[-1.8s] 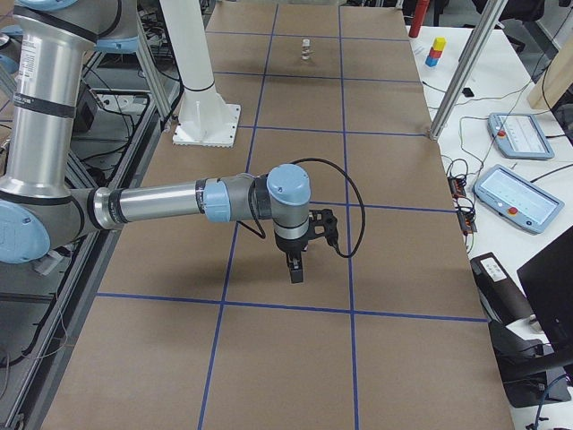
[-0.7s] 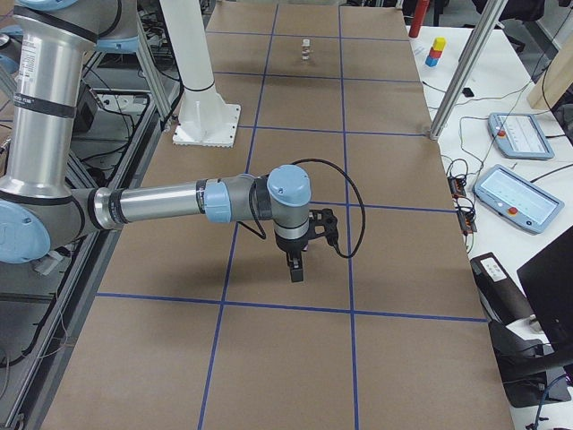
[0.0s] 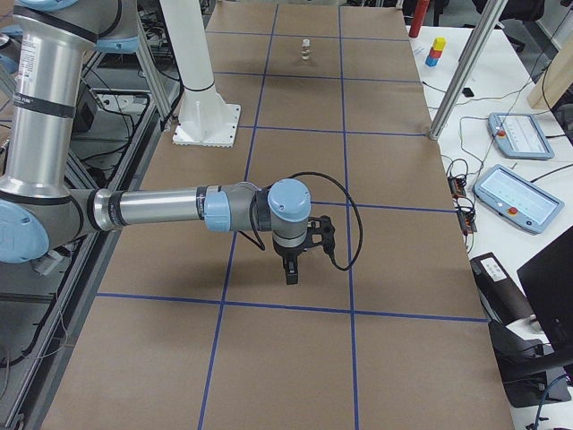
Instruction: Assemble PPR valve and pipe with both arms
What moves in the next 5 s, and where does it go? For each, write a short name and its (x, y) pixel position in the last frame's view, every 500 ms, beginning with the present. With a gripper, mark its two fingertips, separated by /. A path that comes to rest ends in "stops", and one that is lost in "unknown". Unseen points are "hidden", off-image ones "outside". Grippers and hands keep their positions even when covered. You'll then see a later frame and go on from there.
white and brass PPR valve: (306, 49) (306, 49) (306, 49) (306, 49) (306, 50) (305, 50) (308, 54) (313, 65) (321, 91) (328, 107) (333, 118)
robot's left gripper: outside (312, 13)/(310, 22) (311, 28)/(309, 38) (311, 35)/(309, 44) (310, 37)/(308, 45) (309, 41)/(307, 45) (307, 43)/(307, 46) (315, 57)/(315, 60) (323, 82)/(323, 87) (335, 103)/(336, 108) (334, 110)/(335, 115)

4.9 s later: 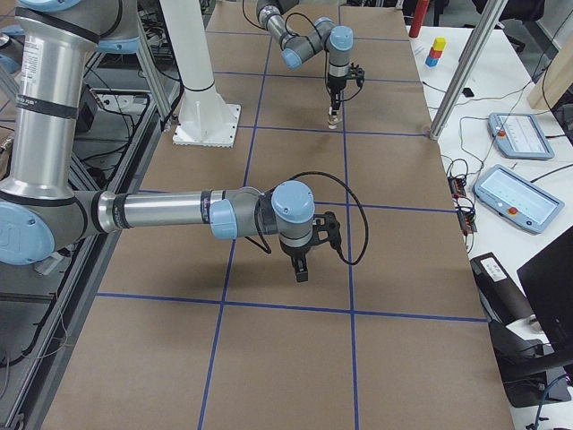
robot's left gripper: (335, 109)/(335, 114) (333, 111)/(334, 116) (331, 113)/(332, 119) (331, 114)/(332, 120) (332, 110)/(333, 120) (331, 88)/(332, 99) (320, 56)/(318, 65) (319, 41)/(315, 51) stops
robot's right gripper: (294, 245)/(301, 275) (294, 245)/(300, 275) (294, 245)/(300, 275) (294, 245)/(300, 274) (294, 244)/(301, 273) (294, 244)/(302, 272) (305, 237)/(309, 262) (311, 229)/(311, 253) (309, 228)/(308, 250) stops

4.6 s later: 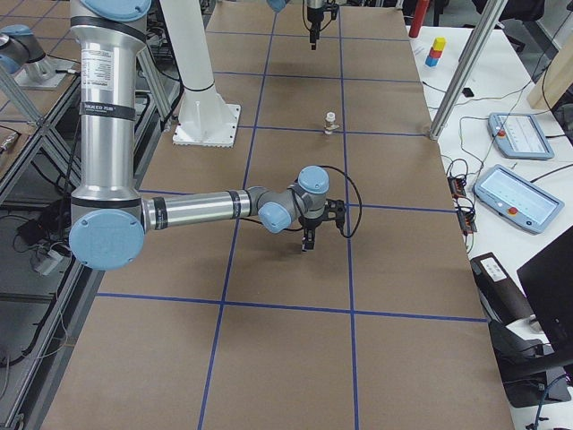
small metal pipe fitting: (304, 246) (307, 241) (309, 235) (313, 217) (321, 171) (328, 124) (331, 106) stops
robot's right gripper: (309, 227)/(309, 247) (308, 232)/(308, 247) (307, 237)/(307, 244) (322, 208)/(322, 215) (340, 140)/(338, 145) (338, 102)/(336, 107) (334, 100)/(332, 105) (334, 101)/(332, 105) stops

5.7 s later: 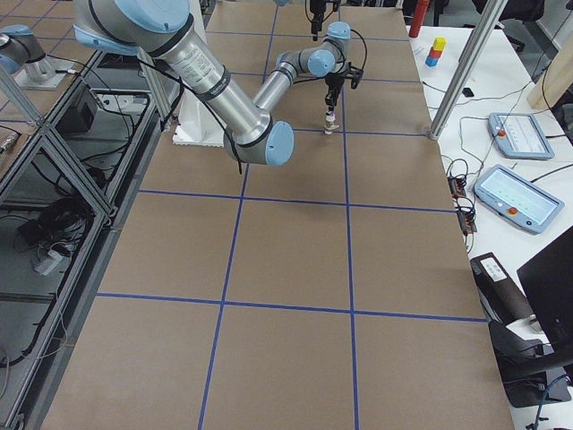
robot's left gripper: (321, 31)/(317, 40) (321, 31)/(317, 40) (321, 31)/(316, 40) (321, 30)/(316, 40) (321, 30)/(316, 39) (321, 27)/(316, 36) (321, 12)/(315, 21) (319, 1)/(312, 9) outside/(307, 4) outside/(306, 2) outside
robot's right gripper: (333, 107)/(331, 111) (332, 109)/(330, 113) (331, 109)/(329, 113) (332, 107)/(329, 114) (336, 102)/(331, 111) (338, 108)/(331, 124) (326, 159)/(325, 177) (314, 221)/(313, 246) (300, 261)/(300, 290) (290, 273)/(290, 303) (288, 266)/(289, 297)

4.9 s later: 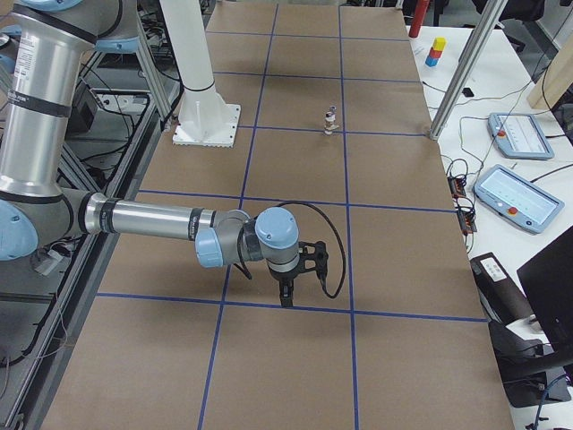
robot's right gripper: (289, 270)/(289, 300) (288, 263)/(289, 294) (287, 264)/(288, 294) (283, 270)/(285, 300) (283, 274)/(285, 304) (284, 275)/(286, 305) (290, 263)/(292, 294) (290, 257)/(292, 288) stops

